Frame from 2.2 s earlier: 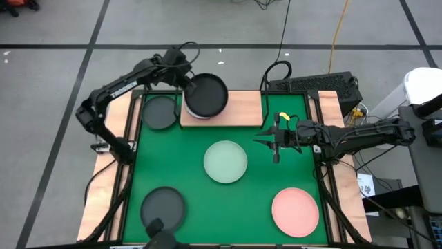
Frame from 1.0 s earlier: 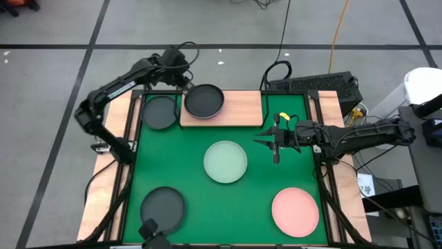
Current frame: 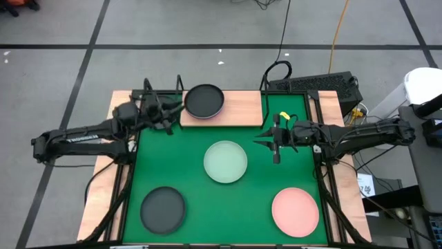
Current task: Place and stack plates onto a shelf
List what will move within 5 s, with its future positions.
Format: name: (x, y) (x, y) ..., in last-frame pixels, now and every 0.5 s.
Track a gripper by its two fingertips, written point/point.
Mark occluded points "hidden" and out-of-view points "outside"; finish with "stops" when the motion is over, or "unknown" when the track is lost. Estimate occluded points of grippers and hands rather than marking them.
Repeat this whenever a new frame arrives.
pink plate: (296, 212) (296, 212) (296, 212) (296, 212) (293, 210) (271, 194) (240, 140) (236, 106) (244, 103) stops
robot's left gripper: (183, 102)/(185, 107) (184, 115)/(185, 120) (184, 114)/(185, 118) (183, 110)/(185, 115) stops
robot's right gripper: (254, 140)/(254, 137) (261, 154)/(261, 151) (283, 178)/(282, 175) (285, 190)/(284, 187) (286, 190)/(286, 188) (271, 178)/(271, 178) (240, 117)/(240, 117) (244, 85)/(244, 85) (249, 87)/(249, 87) (250, 86)/(250, 84) (245, 82)/(246, 79)

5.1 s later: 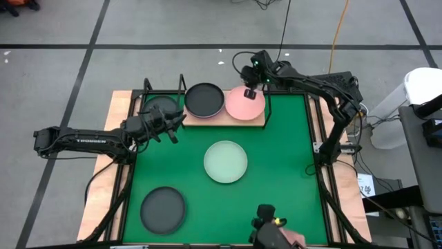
dark gray plate: (160, 112) (160, 112) (160, 112) (160, 112) (160, 112) (160, 112) (160, 113) (154, 112) (169, 98) (189, 79) (217, 74)
robot's left gripper: (184, 111)/(186, 115) (185, 113)/(187, 117) (185, 113)/(187, 118) (175, 115)/(178, 120) (166, 125)/(169, 129) (164, 128)/(167, 132) (166, 128)/(169, 132) (163, 132)/(164, 133) (159, 134)/(159, 134) (175, 104)/(175, 105) (219, 97)/(219, 97)
robot's right gripper: (242, 81)/(243, 78) (234, 94)/(235, 90) (243, 121)/(244, 117) (245, 131)/(246, 126) (245, 133)/(246, 129) (246, 134)/(246, 130) (246, 134)/(246, 130) (246, 135)/(246, 131) (246, 147)/(246, 143) (248, 151)/(247, 147) (263, 143)/(263, 138)

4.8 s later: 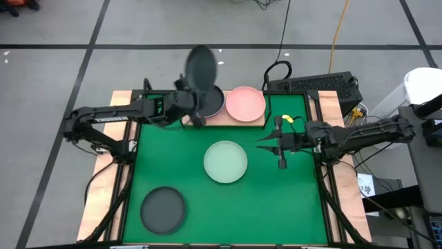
dark gray plate: (201, 68) (235, 82) (245, 95) (245, 102) stops
light green plate: (225, 162) (225, 162) (225, 162) (225, 162) (225, 162) (225, 162) (225, 162) (226, 162) (227, 162) (232, 136) (239, 106)
robot's left gripper: (205, 94)/(206, 95) (233, 103)/(233, 103) (239, 112)/(239, 114) (239, 112)/(239, 116) (239, 110)/(239, 117) (233, 100)/(234, 110) (216, 101)/(219, 111) (194, 107)/(198, 116) (186, 111)/(190, 119) stops
robot's right gripper: (256, 146)/(256, 142) (268, 141)/(268, 136) (268, 141)/(268, 136) (268, 141)/(268, 136) (267, 142)/(267, 137) (260, 141)/(261, 137) (252, 158)/(252, 154) (247, 172)/(244, 166) (244, 172)/(241, 166) (240, 166)/(240, 166) (238, 121)/(238, 121)

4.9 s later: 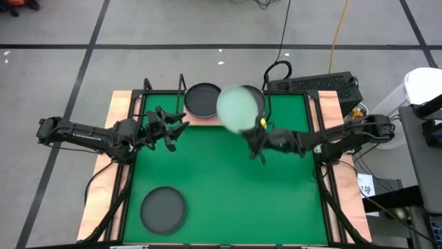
light green plate: (238, 109) (244, 92) (245, 98) stops
dark gray plate: (163, 210) (163, 210) (163, 210) (163, 210) (163, 210) (163, 210) (163, 210) (172, 205) (184, 197) (196, 190) (211, 165)
robot's left gripper: (186, 114)/(188, 123) (185, 113)/(188, 122) (185, 111)/(188, 120) (185, 111)/(188, 120) (186, 117)/(189, 126) (186, 151)/(188, 159) (171, 180)/(174, 187) (164, 181)/(167, 188) (164, 184)/(166, 190) (183, 179)/(183, 180) (212, 119)/(212, 119)
robot's right gripper: (236, 132)/(236, 132) (240, 110)/(240, 110) (240, 114)/(240, 113) (240, 116)/(241, 110) (239, 126)/(239, 118) (250, 157)/(249, 149) (252, 161)/(250, 153) (253, 162)/(251, 154) (252, 162)/(251, 154) (252, 162)/(251, 154) (258, 156)/(258, 147)

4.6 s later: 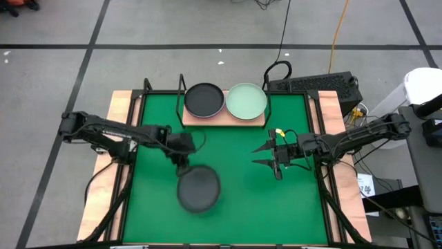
dark gray plate: (198, 188) (214, 159) (230, 129) (245, 100) stops
robot's left gripper: (191, 171)/(191, 171) (216, 109)/(216, 109) (230, 81)/(231, 81) (230, 81)/(232, 83) (227, 68)/(228, 72) (202, 88)/(202, 88) (171, 111)/(171, 111) (162, 122)/(162, 122) (168, 130)/(168, 130) stops
robot's right gripper: (252, 161)/(251, 153) (261, 154)/(261, 145) (270, 149)/(270, 140) (269, 146)/(269, 138) (274, 137)/(275, 128) (289, 128)/(289, 127) (297, 128)/(297, 128) (289, 137)/(289, 137) (281, 143)/(281, 143) stops

